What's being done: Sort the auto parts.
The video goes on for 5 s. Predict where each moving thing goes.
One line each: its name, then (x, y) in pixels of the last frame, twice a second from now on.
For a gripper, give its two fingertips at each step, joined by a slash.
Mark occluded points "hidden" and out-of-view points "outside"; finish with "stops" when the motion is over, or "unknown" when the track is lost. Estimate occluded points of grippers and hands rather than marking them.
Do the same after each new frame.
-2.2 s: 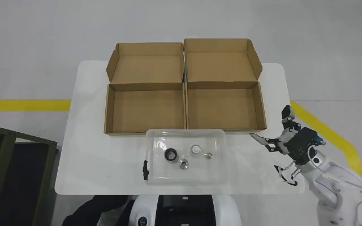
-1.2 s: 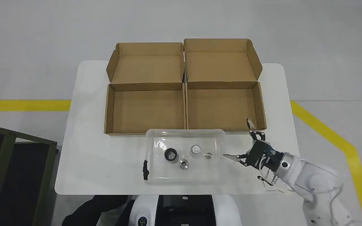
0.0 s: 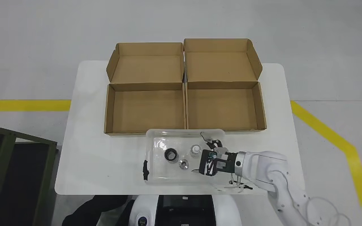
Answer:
white spray bottle: (195, 150) (195, 150) (195, 150) (198, 149) (201, 146) (213, 135) (234, 124) (247, 115) (226, 111) (205, 110) (202, 105)
robot's right gripper: (193, 172)/(201, 134) (192, 169)/(200, 134) (192, 158)/(196, 140) (193, 157)/(196, 145) (193, 153)/(197, 139) (207, 140)/(211, 122) (229, 132)/(235, 112) (246, 123)/(252, 100) (221, 115)/(228, 98) (197, 115)/(204, 103) (196, 107)/(203, 98)

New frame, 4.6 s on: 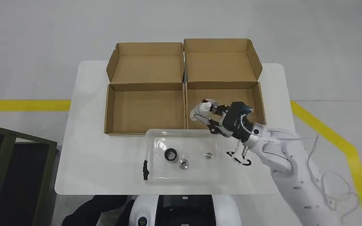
robot's right gripper: (195, 114)/(202, 102) (196, 106)/(203, 97) (194, 106)/(201, 98) (193, 110)/(203, 98) (195, 117)/(216, 91) (198, 142)/(213, 105) (206, 168)/(210, 129) (206, 170)/(207, 136) (207, 164)/(207, 142) (208, 161)/(208, 145) (207, 156)/(207, 151)

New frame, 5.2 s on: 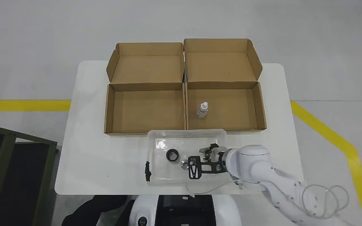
small metal fitting: (207, 156) (203, 145) (199, 134) (195, 123) (195, 119) (195, 115) hidden hidden hidden hidden hidden
robot's right gripper: (204, 156)/(204, 151) (191, 151)/(192, 145) (188, 137)/(190, 130) (192, 124)/(195, 116) (196, 115)/(200, 106) (196, 114)/(199, 108) (212, 111)/(215, 107) (216, 112)/(218, 108) (214, 112)/(216, 108) (213, 115)/(217, 107) (209, 122)/(220, 97)

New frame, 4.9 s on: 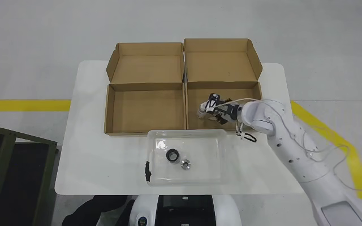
silver metal bushing: (186, 164) (186, 164) (186, 164) (186, 164) (186, 164) (185, 164) (184, 164) (184, 164) (181, 162) (180, 147) (192, 121)
robot's right gripper: (209, 120)/(218, 100) (211, 127)/(225, 94) (203, 152)/(213, 112) (196, 170)/(201, 131) (194, 175)/(197, 138) (190, 174)/(190, 146) (183, 175)/(183, 157) (183, 169)/(182, 158) (177, 170)/(177, 158) (173, 151)/(175, 137) (181, 131)/(186, 113)

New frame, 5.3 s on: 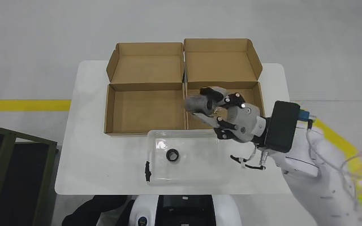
silver metal bushing: (199, 105) (206, 88) (189, 99) (171, 111) hidden hidden hidden hidden hidden hidden (171, 118)
robot's right gripper: (195, 110)/(202, 91) (202, 93)/(210, 74) (166, 111)/(172, 96) (163, 116)/(168, 104) (160, 119)/(164, 109) (161, 117)/(165, 108) (165, 119)/(169, 110) (159, 119)/(165, 103) (150, 132)/(156, 108) (162, 161)/(166, 130) (170, 169)/(173, 139)

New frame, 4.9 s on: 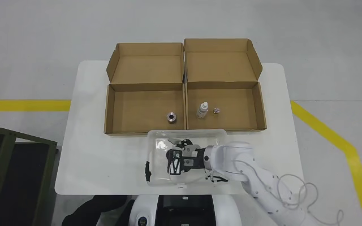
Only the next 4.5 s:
black cylindrical sleeve: (173, 155) (173, 155) (172, 156) (169, 155) (169, 153) (171, 148) (184, 130) (191, 123) (173, 129) (160, 127)
robot's right gripper: (169, 169)/(171, 138) (172, 168)/(175, 140) (170, 167)/(171, 145) (165, 164)/(167, 147) (164, 165)/(165, 145) (165, 159)/(168, 135) (180, 141)/(186, 113) (189, 133)/(196, 105) (167, 138)/(172, 115) (154, 138)/(159, 118)

